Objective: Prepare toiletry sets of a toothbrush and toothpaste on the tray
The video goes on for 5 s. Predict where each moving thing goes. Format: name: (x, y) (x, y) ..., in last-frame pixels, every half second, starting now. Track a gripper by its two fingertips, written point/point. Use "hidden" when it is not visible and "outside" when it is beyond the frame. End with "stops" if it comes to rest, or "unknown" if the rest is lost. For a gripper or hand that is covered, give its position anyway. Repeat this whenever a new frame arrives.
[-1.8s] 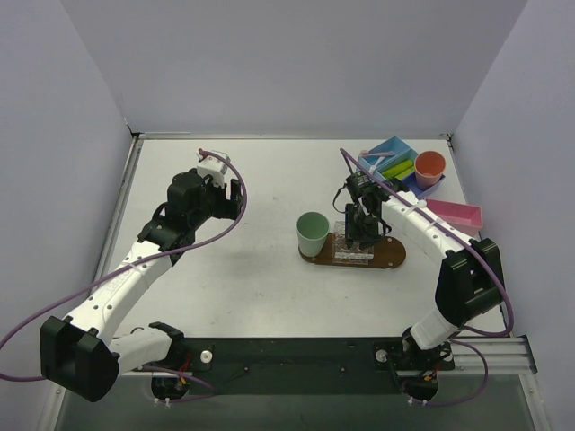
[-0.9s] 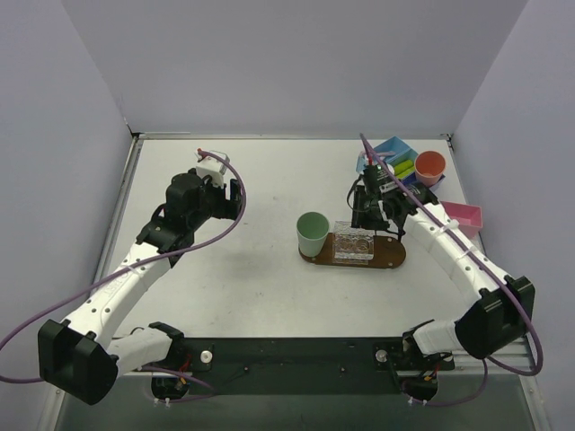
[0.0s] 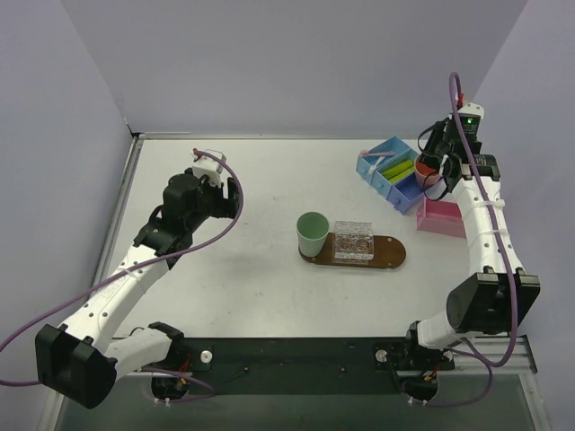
orange cup: (429, 168) (429, 168) (429, 168) (429, 168) (429, 168) (431, 165) (433, 162) (432, 156) (411, 163) (393, 180) (395, 200)
robot's right gripper: (426, 155)/(435, 158) (442, 165)/(449, 167) (441, 167)/(447, 169) (444, 167)/(449, 169) (444, 171)/(445, 171) (445, 171)/(445, 171) (446, 167)/(446, 167) (449, 157)/(449, 157) (431, 164)/(431, 164) (402, 188)/(402, 188) (413, 211)/(413, 211)

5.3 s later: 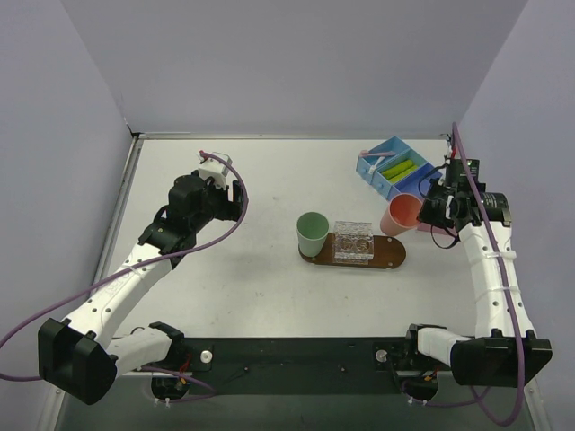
orange cup: (401, 214) (396, 224) (396, 228) (396, 231) (396, 232) (396, 233) (396, 235) stops
robot's right gripper: (420, 218)/(420, 218) (414, 225)/(414, 225) (413, 230)/(413, 230) (414, 231)/(414, 231) (412, 232)/(412, 232) (413, 233)/(413, 233) (413, 235)/(413, 235) (412, 237)/(412, 237) (409, 236)/(415, 238) (408, 234)/(421, 238) (418, 203)/(430, 207)

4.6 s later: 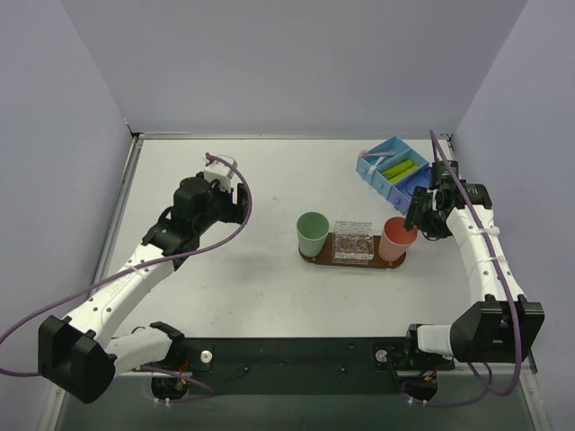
robot's left gripper: (226, 195)/(251, 202) (222, 194)/(248, 202) (218, 194)/(244, 202) (217, 194)/(243, 201) (217, 194)/(243, 201) (217, 194)/(243, 201) (217, 194)/(243, 201) (217, 194)/(243, 201) (216, 193)/(243, 201) (215, 193)/(241, 200) (211, 189)/(236, 188)
robot's right gripper: (410, 230)/(425, 234) (418, 190)/(429, 193) (396, 155)/(402, 157) (397, 167)/(401, 169) (395, 171)/(399, 174) (388, 171)/(393, 175) (390, 171)/(390, 171) (391, 167)/(391, 167) (393, 165)/(394, 165) (388, 172)/(395, 176) (389, 172)/(393, 177)

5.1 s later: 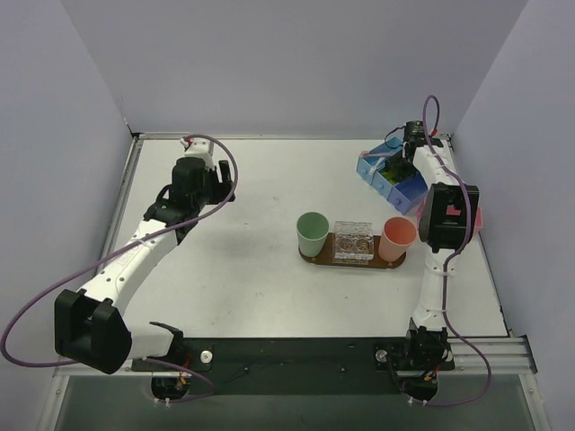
lime green toothpaste tube: (396, 169) (397, 170) (403, 175) (411, 179) (407, 178) stops
lime green toothpaste tube: (403, 175) (404, 176) (407, 181) (413, 184) stops
robot's left gripper: (207, 187)/(233, 185) (195, 194)/(221, 192) (191, 191)/(218, 189) (191, 191)/(218, 188) (199, 185)/(226, 183) stops
robot's right gripper: (389, 173)/(392, 177) (390, 176)/(390, 176) (395, 179)/(395, 179) (409, 177)/(409, 177) (412, 165)/(412, 165) (405, 168)/(408, 173) (401, 174)/(405, 180) (400, 181)/(404, 188) (400, 183)/(402, 185) (401, 185)/(402, 186) (408, 172)/(411, 175)

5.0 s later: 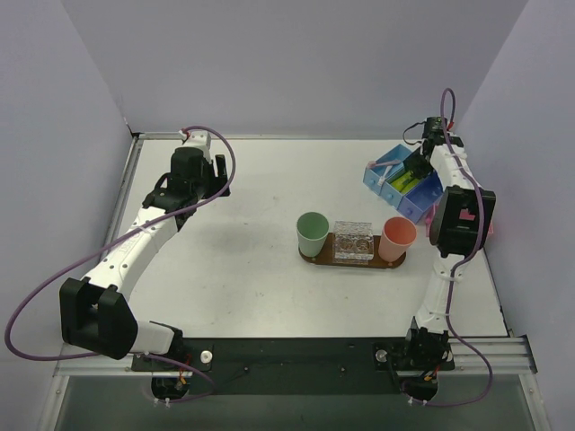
lime green toothpaste tube: (405, 178) (405, 179) (407, 180) (407, 181) (409, 178) (413, 160) (361, 139) (293, 159) (263, 204) stops
robot's left gripper: (201, 184)/(227, 182) (200, 185)/(227, 183) (199, 184)/(225, 182) (196, 184)/(223, 181) (195, 183)/(222, 181) (191, 169)/(219, 168) (205, 162)/(230, 159) (231, 161)/(249, 154) (234, 176)/(249, 168) (252, 188)/(258, 185) (243, 185)/(249, 181)
robot's right gripper: (409, 171)/(411, 173) (410, 174)/(414, 178) (408, 177)/(411, 180) (409, 179)/(409, 179) (421, 170)/(421, 170) (427, 153)/(427, 153) (363, 99)/(363, 99) (280, 151)/(280, 151) (255, 192)/(255, 192) (256, 197)/(256, 197) (262, 201)/(274, 191)

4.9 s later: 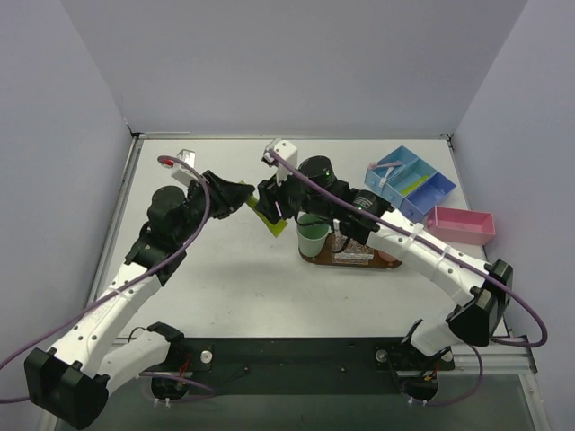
lime green toothpaste tube: (263, 209) (253, 187) (247, 181) (247, 179) (249, 178) (304, 179) (356, 205) (373, 213) (377, 216) (374, 216) (372, 216)
robot's left gripper: (247, 189)/(253, 186) (231, 168)/(236, 165) (225, 163)/(228, 160) (222, 161)/(224, 157) (224, 159)/(226, 156) (205, 159)/(224, 156) (217, 185)/(244, 193) (221, 197)/(247, 209) stops
robot's right gripper: (257, 203)/(268, 193) (283, 190)/(294, 186) (275, 186)/(279, 184) (272, 188)/(274, 187) (269, 187)/(269, 187) (322, 185)/(322, 185) (370, 203)/(370, 203) (378, 211)/(378, 211) (379, 217)/(379, 217) (376, 215)/(376, 215) (374, 215)/(374, 215)

